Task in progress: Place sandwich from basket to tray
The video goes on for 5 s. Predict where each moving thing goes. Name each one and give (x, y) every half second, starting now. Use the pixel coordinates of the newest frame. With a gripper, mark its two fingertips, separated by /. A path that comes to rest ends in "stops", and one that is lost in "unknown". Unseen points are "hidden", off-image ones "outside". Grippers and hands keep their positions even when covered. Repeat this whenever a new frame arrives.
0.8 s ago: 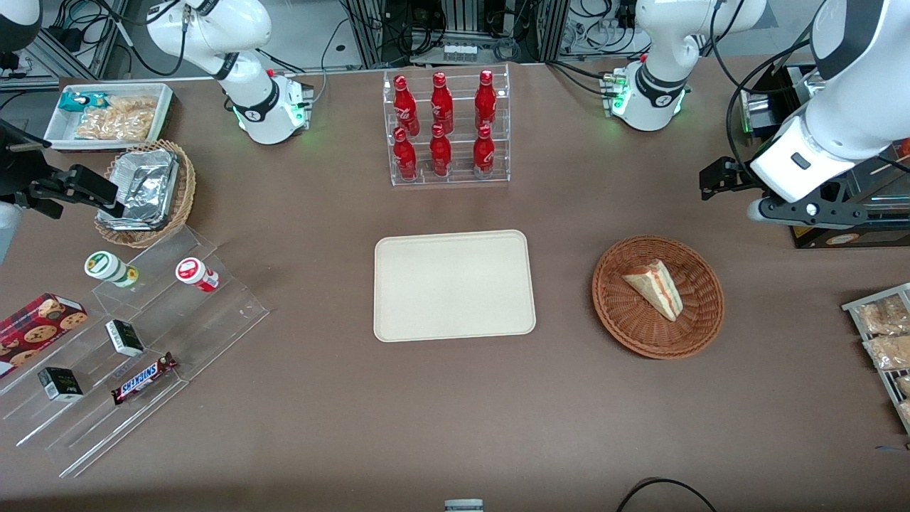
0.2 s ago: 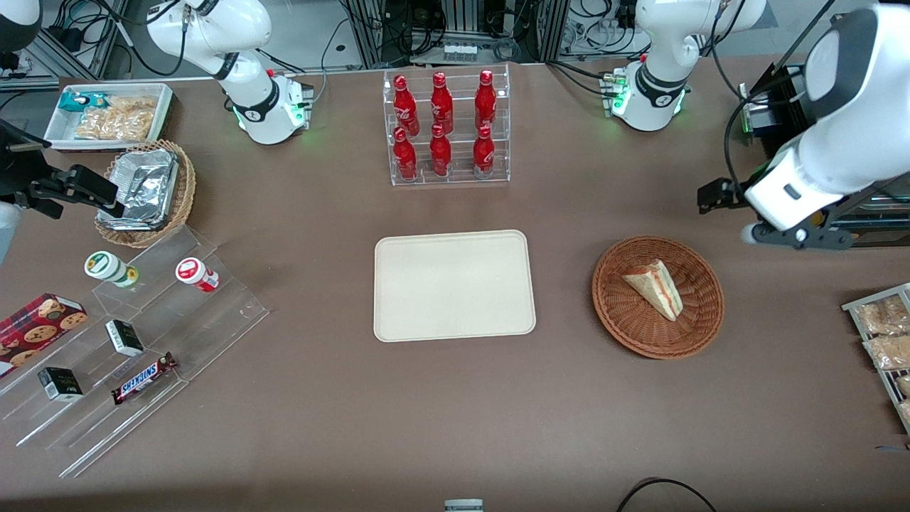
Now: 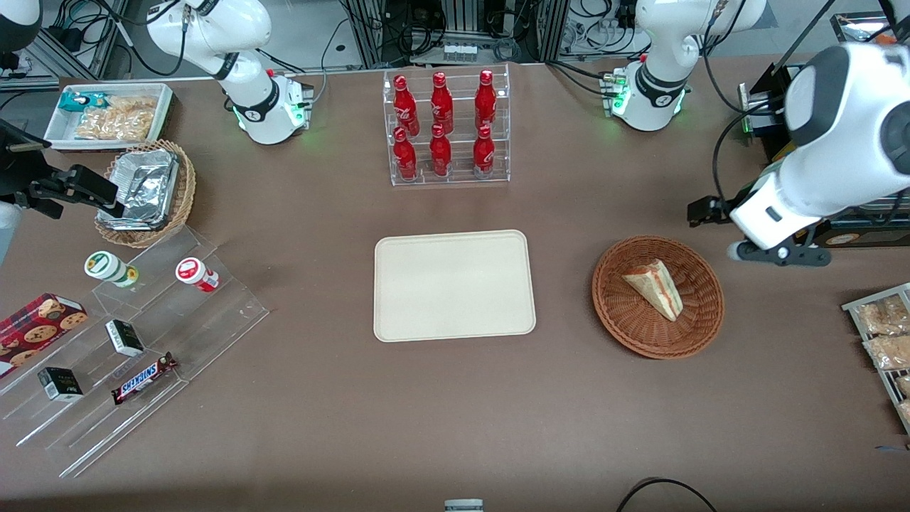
triangular sandwich: (655, 289) (655, 289) (655, 289) (655, 289) (655, 289) (655, 289) (655, 288) (639, 288) (583, 293) (515, 290) (476, 289)
gripper: (693, 223)/(744, 227) (671, 245)/(716, 248) (660, 257)/(700, 250) (655, 270)/(688, 250) (649, 285)/(674, 259) (643, 288)/(665, 261) (650, 282)/(657, 272) (644, 273)/(649, 270) (582, 274)/(589, 273) (515, 271)/(521, 270) (472, 274)/(479, 273)

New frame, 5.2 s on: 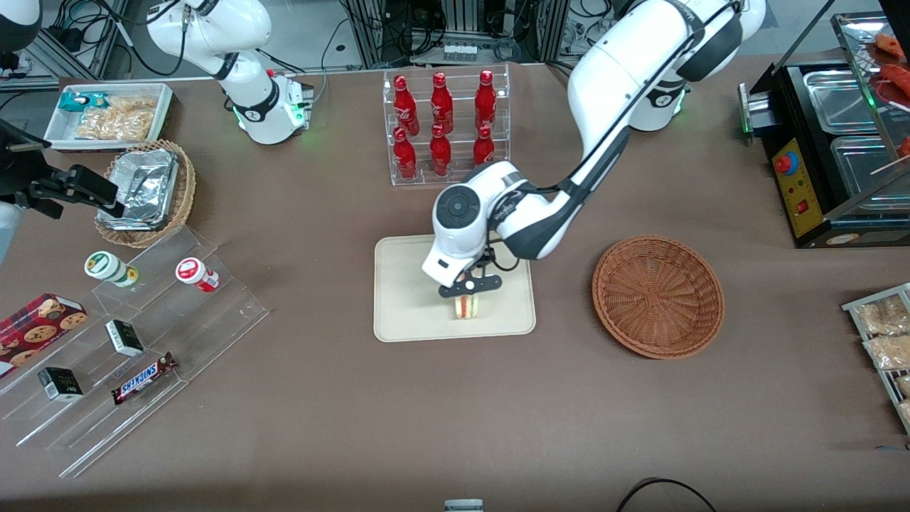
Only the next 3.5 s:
gripper: (462, 272)/(468, 271) (453, 268)/(459, 267) (438, 274)/(466, 268) (458, 288)/(498, 275) (521, 287)/(562, 271) (589, 282)/(633, 267) (631, 250)/(678, 240) (677, 222)/(727, 217)

